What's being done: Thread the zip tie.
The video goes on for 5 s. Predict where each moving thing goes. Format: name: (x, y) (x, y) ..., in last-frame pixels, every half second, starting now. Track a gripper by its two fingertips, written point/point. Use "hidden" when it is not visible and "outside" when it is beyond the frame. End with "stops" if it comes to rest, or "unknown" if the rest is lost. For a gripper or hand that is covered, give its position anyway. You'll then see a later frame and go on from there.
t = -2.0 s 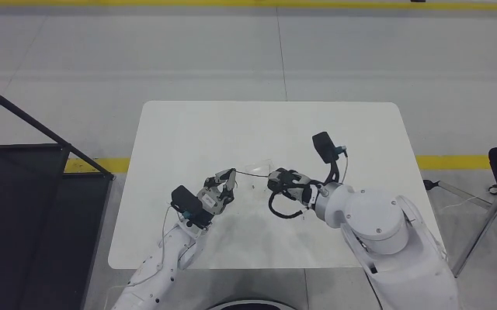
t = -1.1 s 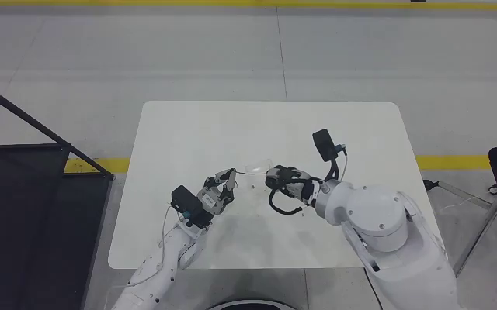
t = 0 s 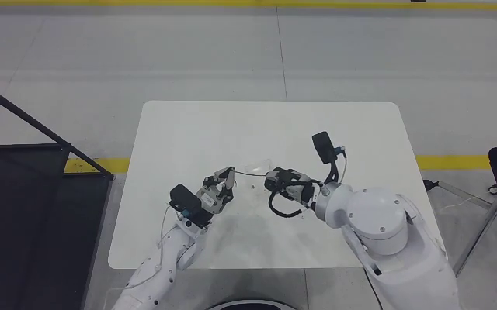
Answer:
robot's right gripper: (268, 174)/(268, 174) (268, 176)/(269, 176) (268, 173)/(268, 173) (267, 172)/(268, 172) (266, 170)/(266, 171) (265, 168)/(265, 168) (263, 164)/(263, 164) (266, 171)/(267, 171) (273, 181)/(273, 181) (269, 177)/(269, 177) (269, 175)/(269, 175)

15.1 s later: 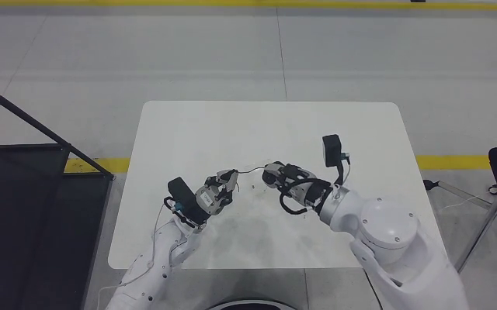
black zip tie: (254, 169) (253, 167) (253, 165) (252, 164) (250, 162) (247, 162) (244, 163) (243, 164) (243, 167) (242, 172) (241, 172)
robot's left gripper: (236, 169)/(236, 169) (236, 169)/(236, 169) (236, 169)/(236, 169) (236, 169)/(236, 169) (236, 169)/(236, 169) (236, 169)/(236, 169) (236, 169)/(236, 169) (232, 163)/(232, 163) (228, 159)/(228, 160) (232, 163)/(233, 164) (232, 164)/(232, 164)
robot's right gripper: (266, 166)/(266, 166) (265, 165)/(265, 166) (264, 165)/(264, 166) (265, 163)/(265, 163) (264, 163)/(264, 163) (259, 166)/(260, 167) (257, 168)/(257, 168) (256, 167)/(256, 167) (260, 169)/(260, 170) (257, 175)/(257, 175) (255, 170)/(255, 170)

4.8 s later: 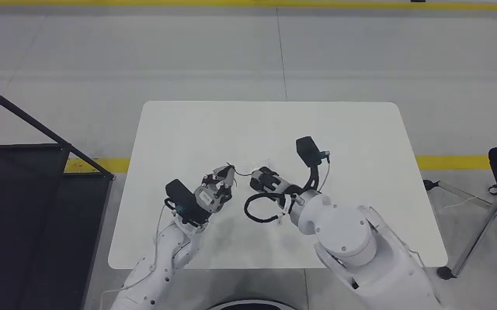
robot's right gripper: (254, 172)/(255, 173) (257, 168)/(257, 168) (253, 163)/(269, 183) (251, 165)/(273, 191) (245, 165)/(264, 183) (248, 168)/(248, 169) (245, 169)/(248, 171) (244, 171)/(244, 171) (243, 170)/(243, 170) (239, 167)/(249, 175) (237, 169)/(245, 175)

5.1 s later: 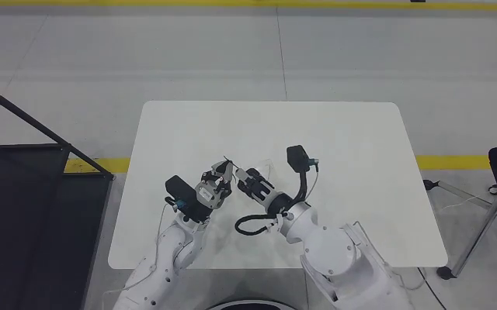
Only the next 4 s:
robot's right gripper: (237, 169)/(244, 175) (240, 171)/(240, 171) (238, 172)/(239, 172) (237, 167)/(246, 174) (241, 171)/(242, 171) (237, 166)/(237, 166) (237, 168)/(238, 168) (234, 167)/(234, 167) (233, 160)/(246, 170)

